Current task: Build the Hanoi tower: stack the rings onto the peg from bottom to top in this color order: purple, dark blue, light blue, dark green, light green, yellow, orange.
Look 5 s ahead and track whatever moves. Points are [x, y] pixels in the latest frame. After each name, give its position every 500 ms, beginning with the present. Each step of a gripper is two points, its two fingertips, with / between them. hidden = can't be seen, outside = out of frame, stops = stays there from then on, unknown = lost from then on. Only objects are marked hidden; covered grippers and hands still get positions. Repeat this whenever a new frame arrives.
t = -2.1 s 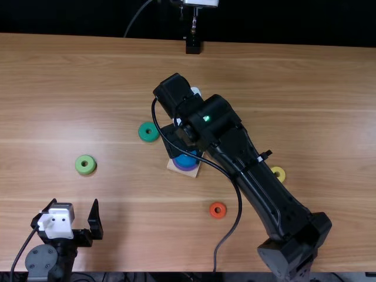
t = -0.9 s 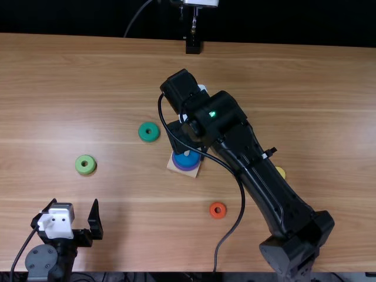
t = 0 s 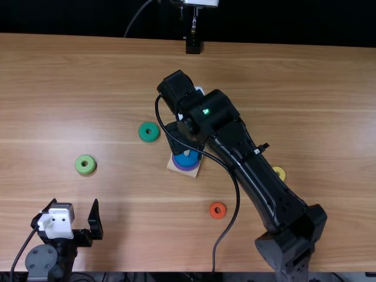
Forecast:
robot's right gripper: [175, 141]/[200, 131] [170, 141]/[203, 128] [188, 91]/[230, 82] [286, 109]/[333, 109] [293, 177]/[338, 176] [281, 193]/[323, 192] [274, 196]/[313, 195] stops

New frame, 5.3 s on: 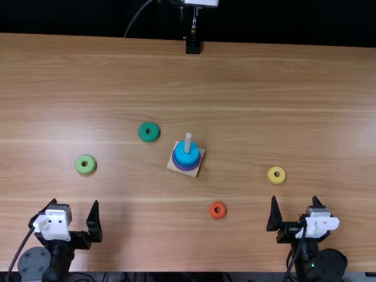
robot's left gripper: [57, 198]/[96, 200] [46, 166]/[92, 172] [80, 130]/[121, 135] [114, 132]/[147, 141] [131, 121]/[161, 134] [130, 122]/[160, 135] [134, 127]/[162, 140] [147, 116]/[162, 123] [140, 126]/[161, 136] [137, 125]/[163, 138] [137, 128]/[163, 140]

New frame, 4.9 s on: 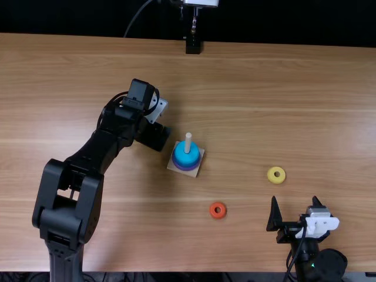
robot's left gripper: [136, 127]/[164, 140] [144, 131]/[161, 139] [138, 140]/[157, 149] [132, 128]/[153, 138] [150, 107]/[174, 117] [168, 114]/[191, 125] [175, 118]/[197, 130] [178, 123]/[200, 135] [177, 129]/[198, 140] [179, 131]/[201, 143] [181, 132]/[202, 143]

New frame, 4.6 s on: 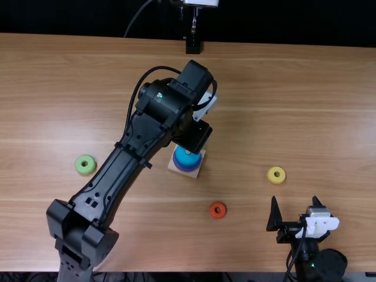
robot's left gripper: [180, 132]/[201, 143] [181, 132]/[202, 143] [181, 132]/[202, 143] [174, 142]/[201, 156] [176, 130]/[207, 146] [115, 90]/[156, 102] [65, 120]/[105, 122] [69, 151]/[106, 151] [67, 162]/[103, 160] [68, 168]/[102, 165] [69, 170]/[103, 167]

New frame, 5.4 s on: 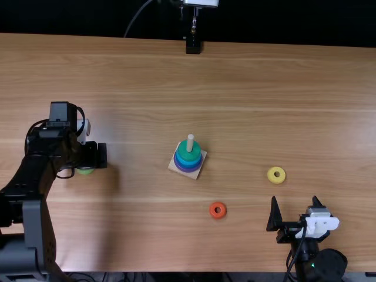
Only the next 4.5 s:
light green ring: [85, 164] [85, 165] [87, 165] [99, 146] hidden hidden hidden hidden hidden hidden
robot's left gripper: [69, 163]/[103, 160] [72, 165]/[101, 163] [76, 171]/[96, 169] [78, 149]/[101, 151] [122, 132]/[144, 140] [160, 132]/[182, 140] [172, 128]/[193, 135] [176, 124]/[198, 131] [179, 127]/[201, 134] [181, 127]/[203, 133]

